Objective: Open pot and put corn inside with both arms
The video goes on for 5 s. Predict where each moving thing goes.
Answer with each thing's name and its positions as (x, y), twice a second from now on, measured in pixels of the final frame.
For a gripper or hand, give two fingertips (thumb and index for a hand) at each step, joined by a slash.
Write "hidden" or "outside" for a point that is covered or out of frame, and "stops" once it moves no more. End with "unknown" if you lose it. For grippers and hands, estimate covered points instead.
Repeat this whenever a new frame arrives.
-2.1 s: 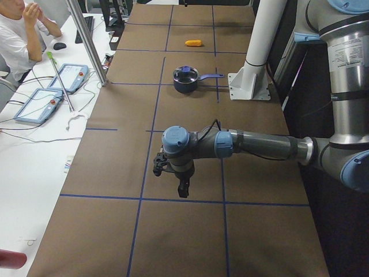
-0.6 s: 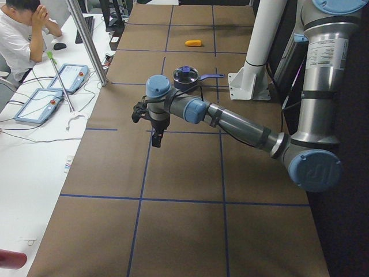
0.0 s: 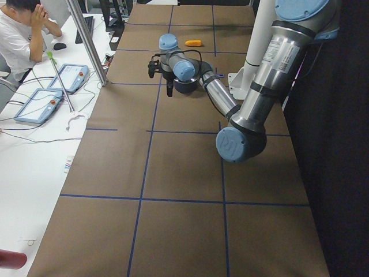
glass lid with blue knob: (186, 73) (186, 73) (186, 73) (186, 73) (186, 73) (185, 72) (185, 71) (183, 80) (179, 94) (182, 101) (184, 108)
left gripper: (170, 96)/(170, 94) (175, 88)/(175, 85) (180, 79)/(180, 76) (185, 72)/(185, 69) (187, 72)/(187, 69) (187, 70)/(187, 67) (187, 68)/(187, 65) (184, 77)/(184, 75) (179, 93)/(179, 91) (182, 100)/(182, 97) (184, 106)/(184, 103)

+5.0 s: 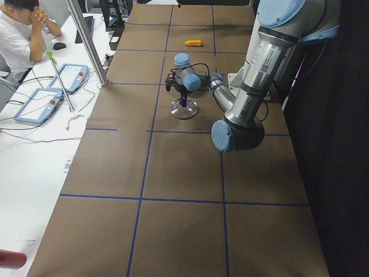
yellow corn cob: (193, 43) (193, 43) (193, 43) (193, 43) (193, 43) (193, 43) (192, 44) (188, 50) (184, 56) (181, 62) (183, 70)
left gripper: (184, 106)/(184, 103) (176, 108)/(177, 104) (167, 126)/(168, 121) (153, 175)/(154, 170) (150, 195)/(151, 189) (152, 199)/(154, 194) (154, 203)/(156, 197) stops
right gripper: (179, 8)/(179, 6) (179, 8)/(179, 6) (180, 11)/(180, 9) (183, 18)/(183, 16) (186, 27)/(186, 24) (190, 37)/(190, 34) (192, 46)/(192, 43) (188, 52)/(188, 49) (183, 59)/(184, 55) (179, 64)/(179, 61) (176, 63)/(176, 60)
human hand on the left: (33, 12)/(39, 9) (34, 11)/(41, 7) (35, 9)/(42, 5) (34, 8)/(40, 4) (33, 8)/(40, 5) (33, 9)/(40, 6) (32, 9)/(38, 6) (27, 10)/(31, 5) (21, 10)/(24, 4) (16, 10)/(18, 3) (18, 11)/(22, 5)
human hand on the right: (40, 14)/(38, 10) (40, 13)/(40, 9) (41, 12)/(40, 8) (40, 10)/(39, 6) (41, 10)/(39, 6) (41, 11)/(39, 7) (40, 11)/(38, 7) (36, 9)/(34, 5) (31, 6)/(29, 3) stops

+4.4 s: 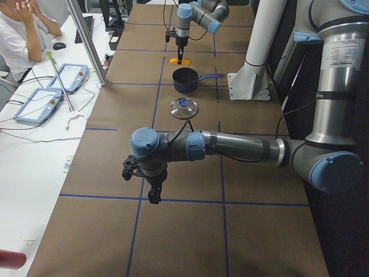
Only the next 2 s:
yellow corn cob: (180, 61) (183, 69) (185, 77) (186, 83) (186, 83)
right gripper: (179, 64)/(180, 61) (176, 63)/(177, 60) (173, 62)/(174, 59) (172, 55)/(172, 52) (173, 24)/(173, 22)
human hand on the left: (16, 10)/(18, 3) (18, 11)/(21, 5) (21, 11)/(25, 7) (23, 12)/(28, 9) (24, 12)/(29, 10)
human hand on the right: (28, 5)/(25, 1) (29, 5)/(28, 1) (30, 6)/(30, 2) stops

